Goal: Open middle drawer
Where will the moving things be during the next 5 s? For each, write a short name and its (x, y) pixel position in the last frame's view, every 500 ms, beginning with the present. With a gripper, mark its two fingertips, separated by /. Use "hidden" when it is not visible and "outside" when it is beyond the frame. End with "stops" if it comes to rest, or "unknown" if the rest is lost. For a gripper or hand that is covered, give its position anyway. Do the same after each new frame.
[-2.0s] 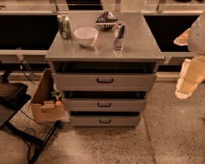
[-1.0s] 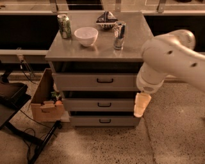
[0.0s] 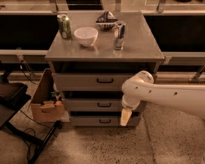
gray drawer with black handle: (104, 102) (104, 102) (104, 102) (104, 102) (104, 102) (104, 102) (105, 103) (105, 105) stops
robot gripper: (123, 124)/(126, 98) (124, 124)/(126, 98) (125, 123)/(127, 99) (126, 122)/(127, 99) (126, 121)/(127, 98) (125, 120)/(127, 98) (127, 117)/(129, 103) (128, 113)/(129, 106) (129, 111)/(129, 107) (128, 113)/(129, 106) (127, 122)/(129, 102)

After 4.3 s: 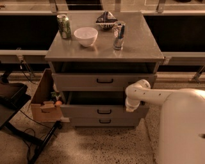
gray drawer with black handle: (104, 106) (104, 106) (105, 107) (105, 109) (105, 110) (105, 112) (104, 114) (105, 115) (105, 115) stops
robot gripper: (128, 111)/(129, 107) (127, 119)/(129, 103) (127, 124)/(129, 105) (128, 127)/(130, 109) (129, 131)/(131, 113) (129, 125)/(130, 119) (129, 128)/(130, 119) (130, 129)/(131, 124) (131, 131)/(131, 125) (131, 132)/(132, 126) (132, 133)/(132, 127)

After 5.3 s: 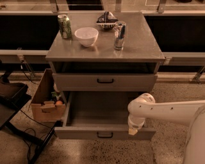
robot gripper: (132, 134)/(132, 127) (132, 138)/(132, 125) (131, 145)/(133, 119) (133, 154)/(134, 130) (135, 163)/(135, 141) (136, 159)/(137, 150) (137, 163)/(138, 159) (137, 163)/(138, 154) (137, 163)/(137, 140) (136, 162)/(135, 126) (134, 156)/(132, 116)

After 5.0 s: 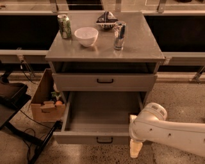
gray drawer with black handle: (105, 119) (105, 119) (105, 119) (105, 119) (105, 119) (105, 121) (105, 124) (105, 128) (105, 128) stops
robot gripper: (134, 156)/(132, 116) (134, 155)/(133, 118) (134, 153)/(133, 121) (134, 153)/(134, 123) (134, 156)/(134, 127) (135, 155)/(136, 135) (138, 151)/(138, 145) (139, 158)/(139, 146) (140, 159)/(140, 152) (140, 161)/(140, 154) (141, 162)/(141, 154)

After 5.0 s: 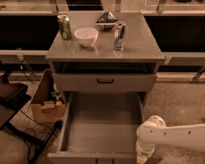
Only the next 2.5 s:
robot gripper: (141, 162)/(141, 154) (141, 163)/(141, 148) (141, 163)/(141, 140) (150, 161)/(150, 129) (161, 152)/(160, 116) (171, 142)/(166, 106)

